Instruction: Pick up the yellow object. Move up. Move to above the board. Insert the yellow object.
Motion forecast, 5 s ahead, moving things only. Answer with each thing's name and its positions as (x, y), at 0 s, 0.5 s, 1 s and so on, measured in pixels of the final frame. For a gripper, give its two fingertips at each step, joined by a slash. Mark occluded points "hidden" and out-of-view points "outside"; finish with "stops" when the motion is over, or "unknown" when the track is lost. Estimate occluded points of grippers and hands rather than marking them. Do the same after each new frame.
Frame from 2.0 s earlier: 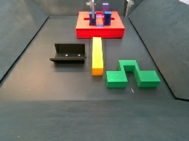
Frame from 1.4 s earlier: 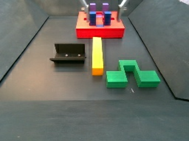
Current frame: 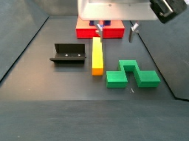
yellow rectangular bar: (97, 55) (97, 55) (97, 55) (97, 55) (97, 55) (97, 55) (97, 55) (96, 55) (95, 54) (95, 53) (96, 50)
gripper: (102, 41)/(128, 41) (98, 42)/(124, 43) (90, 37)/(114, 38) (86, 46)/(107, 47) (84, 48)/(105, 49) (85, 53)/(105, 54) (85, 54)/(106, 55) (91, 54)/(100, 55) (90, 53)/(99, 53) (90, 52)/(99, 53) (90, 51)/(100, 51)

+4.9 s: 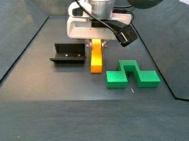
yellow rectangular bar: (97, 53) (95, 39) (99, 0) hidden hidden hidden hidden (97, 1) (98, 2) (99, 4) (100, 7)
gripper: (91, 52)/(100, 53) (89, 38)/(99, 38) outside outside outside outside outside outside outside (95, 2)/(102, 2) (96, 4)/(103, 4)

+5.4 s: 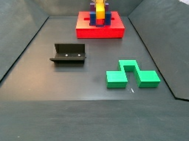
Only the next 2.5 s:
yellow rectangular bar: (100, 9) (100, 10) (100, 13) (100, 15) (100, 16) (99, 16)
gripper: (96, 6)/(103, 6) (96, 8)/(103, 8) (95, 12)/(102, 11) (95, 15)/(102, 14) stops

